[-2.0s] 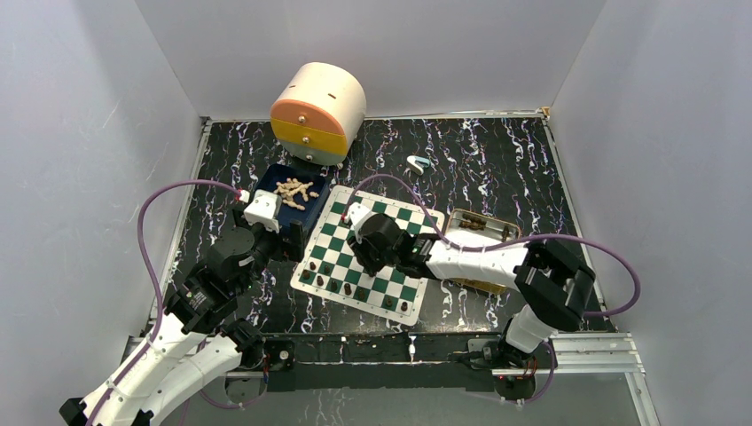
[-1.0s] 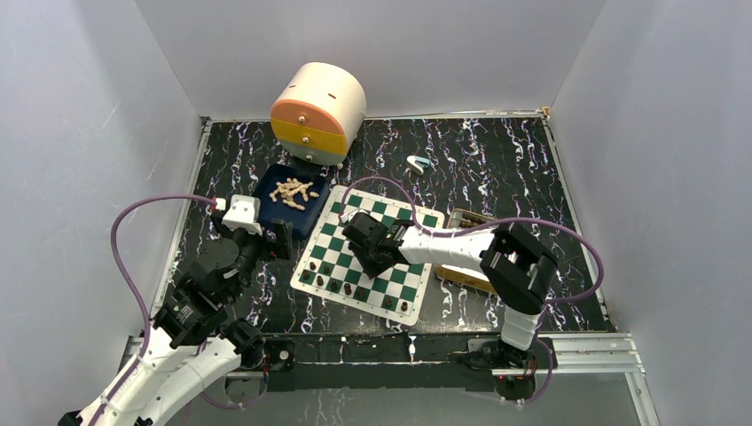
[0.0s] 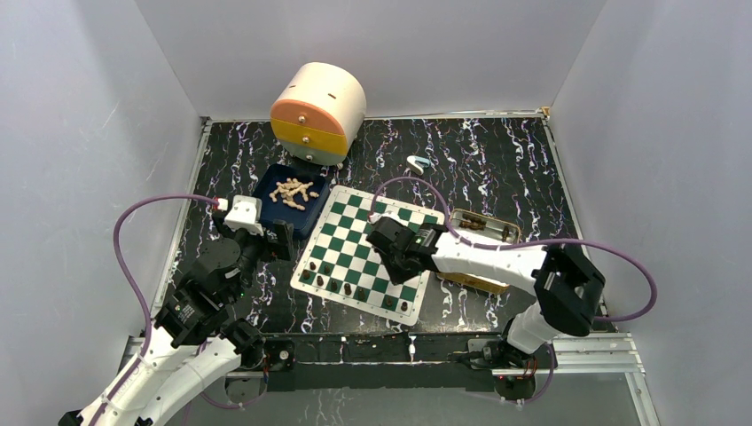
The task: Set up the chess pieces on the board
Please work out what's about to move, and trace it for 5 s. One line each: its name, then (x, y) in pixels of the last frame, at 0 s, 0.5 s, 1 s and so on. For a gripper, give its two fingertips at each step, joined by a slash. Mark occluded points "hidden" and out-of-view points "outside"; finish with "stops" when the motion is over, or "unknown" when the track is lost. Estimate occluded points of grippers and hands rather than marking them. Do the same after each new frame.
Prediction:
robot's left gripper: (254, 217)/(292, 223) (256, 217)/(293, 223) (256, 217)/(294, 223) (257, 217)/(295, 224) (257, 217)/(295, 224) (258, 218)/(296, 224) (277, 221)/(313, 232) stops
robot's right gripper: (395, 279)/(397, 278) (408, 289)/(410, 289) (407, 290)/(410, 289) (407, 292)/(409, 291) (406, 294)/(411, 292) (404, 281)/(410, 279) (446, 230)/(452, 230) (470, 227)/(478, 223) (468, 222)/(478, 214) (464, 224)/(471, 217) (463, 225)/(468, 217)

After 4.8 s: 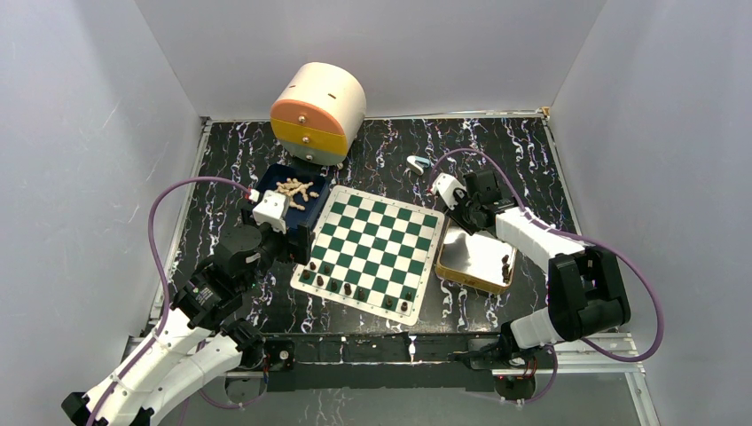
robot's right gripper: (463, 224)/(469, 217) (464, 227)/(469, 219) (463, 229)/(468, 221) (463, 231)/(468, 223) (463, 231)/(466, 225) (462, 237)/(465, 232) (467, 229)/(472, 222) (471, 227)/(476, 219) (469, 230)/(474, 222) (466, 235)/(471, 228) (465, 242)/(469, 236)

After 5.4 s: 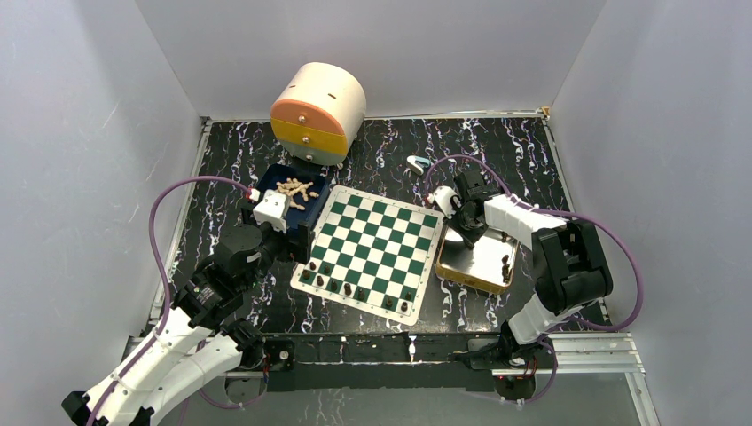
dark chess piece: hidden hidden hidden (412, 226) (407, 229) (402, 232) (400, 233) (399, 234) (398, 234) (389, 238) (382, 241)
robot's left gripper: (279, 219)/(314, 231) (281, 221)/(314, 231) (311, 225)/(335, 226) (366, 226)/(383, 224) (381, 230)/(396, 228) (387, 229)/(401, 226) (390, 229)/(400, 227) (394, 230)/(398, 229) (393, 228)/(396, 227) (381, 223)/(384, 223) (380, 242)/(384, 244)
robot's right gripper: (468, 241)/(470, 238) (472, 231)/(475, 229) (454, 209)/(457, 206) (415, 235)/(417, 231) (404, 237)/(405, 233) (402, 239)/(403, 235) (400, 241)/(401, 237) (400, 242)/(401, 238) (402, 243)/(403, 239) (409, 239)/(412, 236) (417, 215)/(421, 214)

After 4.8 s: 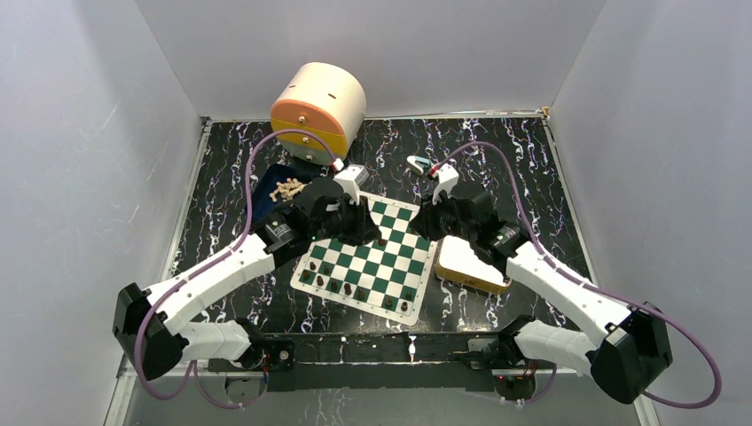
dark chess piece: (382, 241) hidden hidden hidden hidden hidden hidden hidden (375, 298) stops
robot's left gripper: (377, 232)/(380, 233) (381, 261)/(385, 264) (375, 276)/(379, 279) (374, 284)/(377, 286) (376, 286)/(379, 289) (375, 289)/(379, 291) (375, 290)/(378, 293) (372, 288)/(380, 293) (378, 265)/(390, 270) (400, 244)/(413, 251) (412, 226)/(422, 231)
robot's right gripper: (411, 222)/(415, 221) (431, 210)/(434, 211) (433, 211)/(437, 211) (436, 211)/(439, 212) (437, 211)/(440, 211) (438, 212)/(442, 212) (438, 212)/(442, 212) (438, 213)/(441, 213) (426, 217)/(429, 218) (416, 210)/(417, 212) (415, 208)/(416, 209)

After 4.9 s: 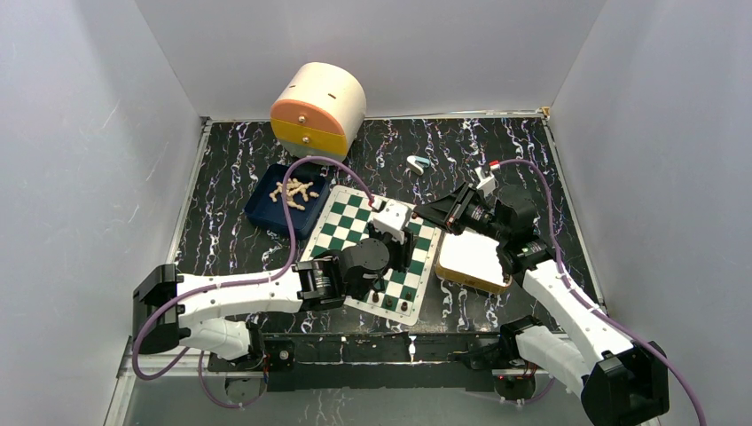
robot's left gripper: (407, 230)/(417, 235) (418, 221)/(426, 225) (420, 216)/(424, 218) (422, 217)/(424, 217) (410, 220)/(425, 227) (389, 210)/(399, 213) (407, 219)/(416, 223) (409, 213)/(419, 218) (415, 213)/(423, 216) (415, 212)/(419, 214) (399, 216)/(403, 217)

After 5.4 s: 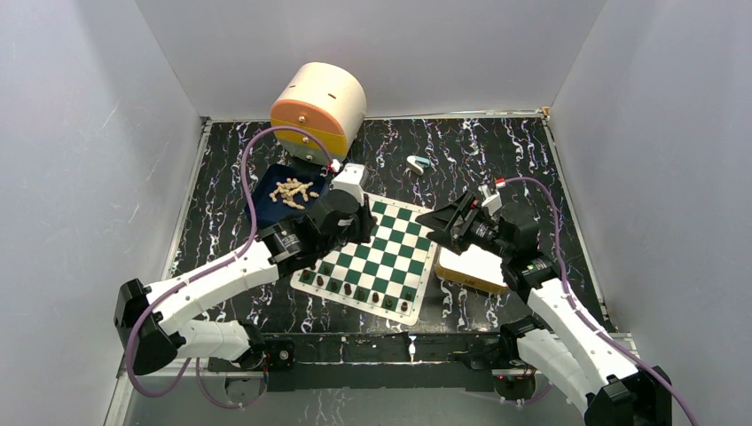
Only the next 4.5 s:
robot's left gripper: (369, 219)/(373, 220) (347, 245)/(351, 246) (342, 264)/(346, 264) (339, 271)/(343, 272) (337, 272)/(341, 273) (336, 273)/(340, 274) (334, 267)/(348, 270) (341, 217)/(374, 224) (305, 216)/(339, 228) (303, 218)/(334, 230)
robot's right gripper: (418, 217)/(427, 232) (420, 226)/(435, 238) (420, 227)/(436, 238) (420, 227)/(436, 239) (420, 227)/(436, 238) (420, 227)/(436, 239) (421, 229)/(437, 240) (438, 221)/(463, 235) (470, 236)/(488, 243) (490, 230)/(505, 233)

